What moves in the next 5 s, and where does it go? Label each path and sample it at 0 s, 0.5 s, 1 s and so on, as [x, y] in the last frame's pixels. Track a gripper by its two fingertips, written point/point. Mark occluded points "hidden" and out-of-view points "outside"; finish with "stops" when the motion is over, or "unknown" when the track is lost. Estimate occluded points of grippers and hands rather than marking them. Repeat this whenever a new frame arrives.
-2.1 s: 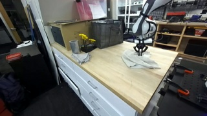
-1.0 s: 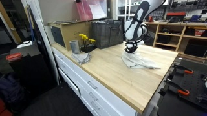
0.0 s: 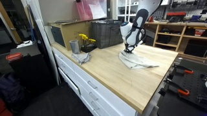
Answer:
printed white tea towel: [136, 61] [135, 59] [134, 59] [134, 60] [134, 60] [134, 60] [134, 59] [134, 59] [134, 59] [135, 57] [135, 56]
gripper: [131, 54]/[131, 54] [135, 50]/[134, 51] [130, 52]/[125, 55] [127, 54]/[118, 56] [129, 53]/[121, 55] [134, 54]/[125, 54] [131, 55]/[128, 54] [131, 55]/[130, 55] [133, 53]/[133, 53] [137, 51]/[136, 51] [138, 46]/[135, 46]

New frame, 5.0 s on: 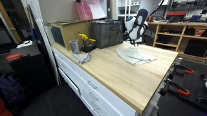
gripper: [138, 46]/[135, 46] [142, 47]/[134, 48] [147, 49]/[138, 51] [149, 51]/[140, 51] [150, 51]/[141, 52] [148, 54]/[143, 54] [146, 54]/[145, 54] [147, 53]/[145, 54] [147, 53]/[146, 53] [144, 54]/[144, 54] [137, 53]/[137, 53]

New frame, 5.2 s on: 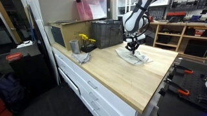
printed white tea towel: [134, 56] [133, 57] [131, 58] [127, 61] [123, 64] [123, 64] [123, 64] [123, 64] [123, 64] [122, 64] [119, 64]
gripper: [134, 54]/[134, 54] [127, 56]/[127, 56] [117, 59]/[117, 59] [106, 67]/[106, 67] [105, 68]/[101, 71] [111, 58]/[103, 63] [113, 62]/[105, 67] [109, 63]/[102, 66] [107, 65]/[104, 66] [103, 65]/[103, 65] [95, 62]/[94, 63]

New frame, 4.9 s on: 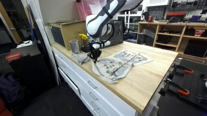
gripper: [96, 63]/[95, 63] [97, 59]/[92, 62] [110, 61]/[102, 65] [122, 66]/[112, 70] [127, 73]/[117, 78] [124, 75]/[115, 79] [122, 79]/[115, 83] [119, 81]/[117, 82] [118, 82]/[118, 82] [117, 80]/[113, 84] [117, 81]/[114, 84]

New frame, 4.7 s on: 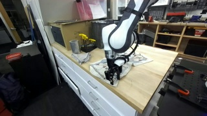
printed white tea towel: [119, 65] [119, 65] [120, 66] [121, 67] [122, 69] stops
gripper: [118, 80]/[112, 84] [116, 82]/[114, 84] [120, 83]/[120, 83] [127, 83]/[126, 83] [124, 85]/[122, 86] [124, 71]/[118, 77] [130, 60]/[121, 64] [138, 57]/[129, 59] [139, 55]/[130, 54] [138, 55]/[130, 54] [135, 55]/[131, 54]

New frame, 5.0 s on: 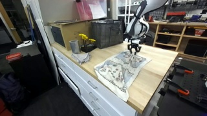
printed white tea towel: [122, 70] [123, 68] [127, 65] [128, 65] [128, 64] [128, 64] [128, 64] [128, 64] [131, 63] stops
gripper: [135, 55]/[131, 54] [137, 53]/[136, 53] [143, 51]/[142, 51] [144, 50]/[140, 50] [148, 51]/[140, 50] [150, 51]/[142, 50] [155, 56]/[149, 55] [153, 56]/[152, 56] [161, 56]/[161, 56] [164, 54]/[158, 55] [154, 53]/[144, 55]

